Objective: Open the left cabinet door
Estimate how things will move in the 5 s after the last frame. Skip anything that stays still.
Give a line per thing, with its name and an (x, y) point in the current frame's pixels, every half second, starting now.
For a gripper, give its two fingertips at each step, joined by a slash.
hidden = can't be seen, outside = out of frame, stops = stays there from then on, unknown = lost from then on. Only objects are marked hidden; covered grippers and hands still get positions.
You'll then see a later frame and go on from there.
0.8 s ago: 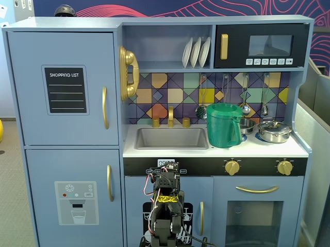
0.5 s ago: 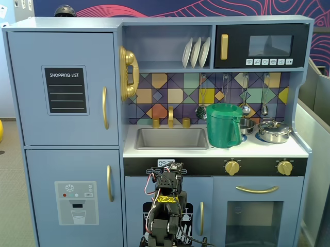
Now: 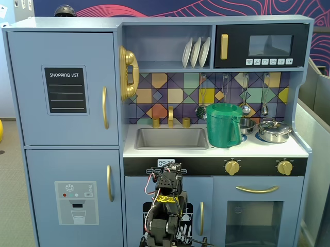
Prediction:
blue cabinet door with shopping list: (65, 89) (65, 89) (65, 89) (65, 89) (65, 89) (64, 90) (62, 92) (60, 94) (62, 92) (61, 92) (51, 98)
gripper: (179, 221)/(179, 221) (161, 184)/(161, 184) (135, 135)/(130, 137) (121, 116)/(103, 121) (114, 117)/(97, 121) (100, 120)/(85, 128) (79, 126)/(68, 139) (87, 128)/(76, 141) (134, 121)/(120, 128) (128, 128)/(127, 129) (96, 128)/(96, 128)

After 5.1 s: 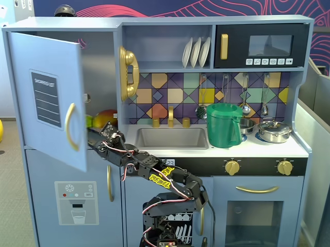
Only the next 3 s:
gripper: (89, 130)/(89, 130) (78, 133)/(78, 133) (118, 131)/(118, 131) (162, 159)/(162, 159) (172, 195)/(172, 195) (174, 219)/(174, 219) (174, 220)/(174, 220)

